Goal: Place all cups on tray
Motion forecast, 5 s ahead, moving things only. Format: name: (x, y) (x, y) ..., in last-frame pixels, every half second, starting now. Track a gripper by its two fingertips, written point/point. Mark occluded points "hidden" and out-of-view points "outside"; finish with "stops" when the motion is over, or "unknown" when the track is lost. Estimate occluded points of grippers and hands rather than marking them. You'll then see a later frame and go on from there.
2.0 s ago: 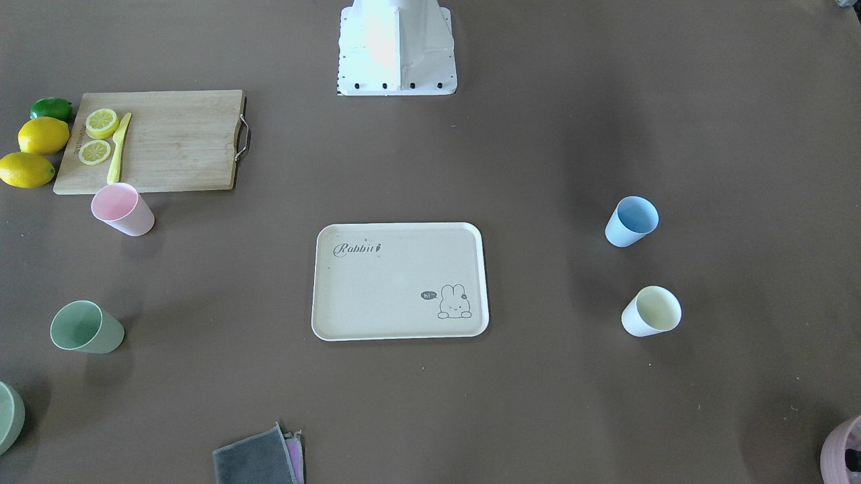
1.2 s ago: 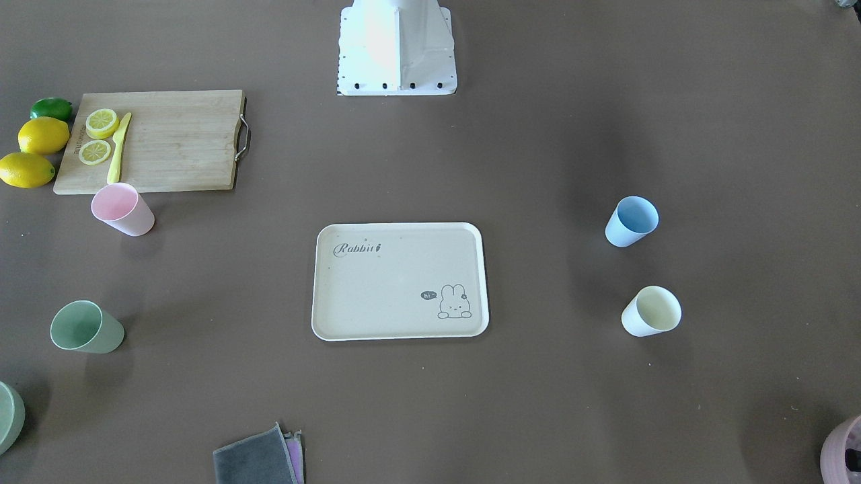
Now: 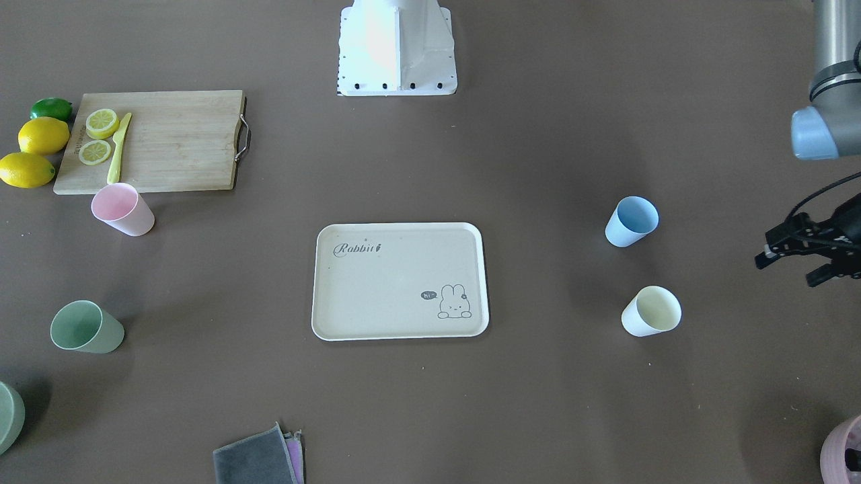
cream cup: (651, 312) (651, 312) (651, 312) (646, 310) (607, 315) (518, 303) (468, 296) (461, 300) stops
robot's left gripper: (809, 283)/(760, 266) (721, 309)/(677, 298) (700, 317)/(664, 309) (673, 316)/(657, 312) (636, 321)/(634, 321) (528, 302)/(526, 302) (481, 296)/(479, 296) (493, 296)/(465, 296) (595, 274)/(543, 268) (676, 231)/(626, 222) (692, 234)/(645, 224)
robot's right gripper: outside (25, 270)/outside stops

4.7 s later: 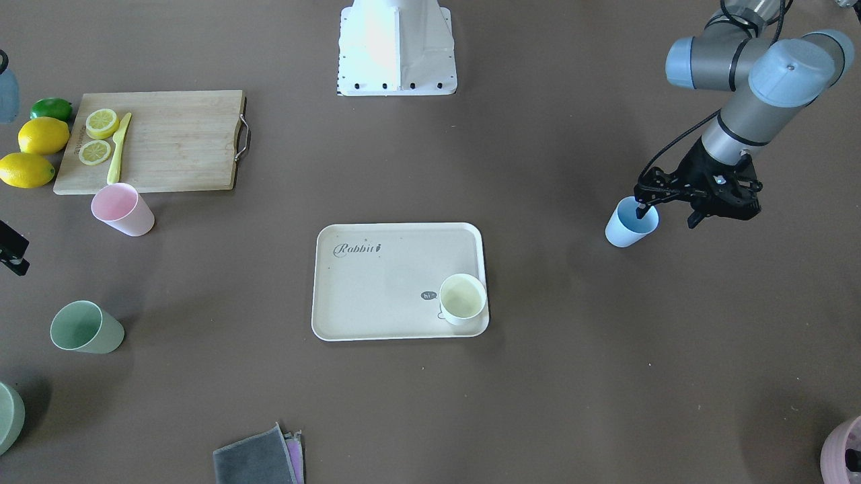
blue cup: (631, 222) (631, 222) (602, 224) (556, 228) (511, 231) (479, 234) (454, 236) stops
green cup: (86, 328) (86, 328) (86, 328) (86, 328) (86, 328) (86, 328) (86, 328) (86, 328) (86, 328) (128, 324) (198, 317)
robot's left gripper: (688, 227)/(640, 218) (691, 235)/(647, 226) (664, 233)/(646, 228) (628, 232)/(627, 232) (544, 236)/(542, 236) (481, 240)/(480, 240) (471, 244)/(459, 242) (568, 259)/(517, 248) (643, 265)/(590, 251) stops
robot's right gripper: (23, 270)/outside (22, 277)/outside (22, 278)/outside (22, 278)/outside (22, 277)/outside (22, 277)/outside (23, 280)/outside (38, 307)/outside (74, 322)/(17, 325) (78, 329)/(59, 330) (99, 334)/(97, 334)

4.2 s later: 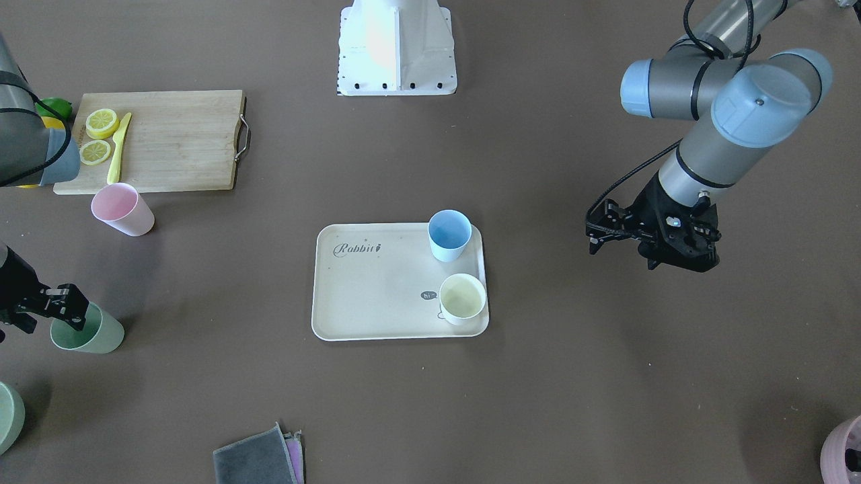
green cup: (86, 328) (157, 321) (227, 314) (289, 308) (329, 302) stops
pink cup: (122, 210) (122, 210) (122, 210) (122, 210) (122, 210) (122, 210) (122, 210) (122, 210) (122, 210) (144, 214) (181, 222)
robot's right gripper: (81, 325)/(31, 328) (74, 330)/(72, 330) (146, 329)/(145, 329) (287, 305)/(285, 305) (319, 303)/(305, 302) (308, 294)/(258, 292) (158, 250)/(102, 254) (93, 215)/(37, 219) (115, 212)/(59, 215) (122, 209)/(75, 212) (120, 220)/(110, 221)

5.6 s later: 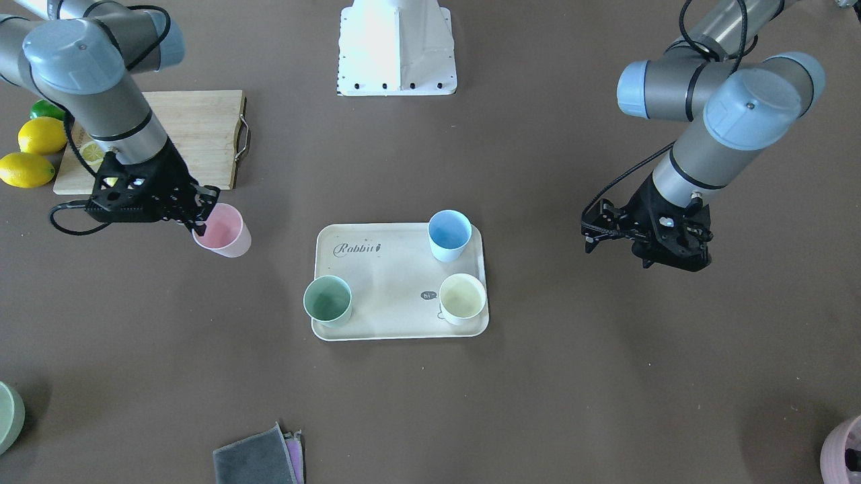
pink cup: (222, 230) (319, 231) (342, 241) stops
robot's left gripper: (642, 264)/(589, 250) (642, 264)/(589, 249) (643, 263)/(591, 249) (644, 264)/(591, 250) (646, 264)/(593, 250) (722, 268)/(666, 257) (840, 243)/(784, 243) outside outside outside outside
robot's right gripper: (202, 232)/(200, 232) (302, 232)/(300, 231) (331, 242)/(329, 242) (348, 243)/(318, 240) (351, 239)/(300, 237) (240, 252)/(184, 253) (73, 253)/(13, 244) outside outside outside outside

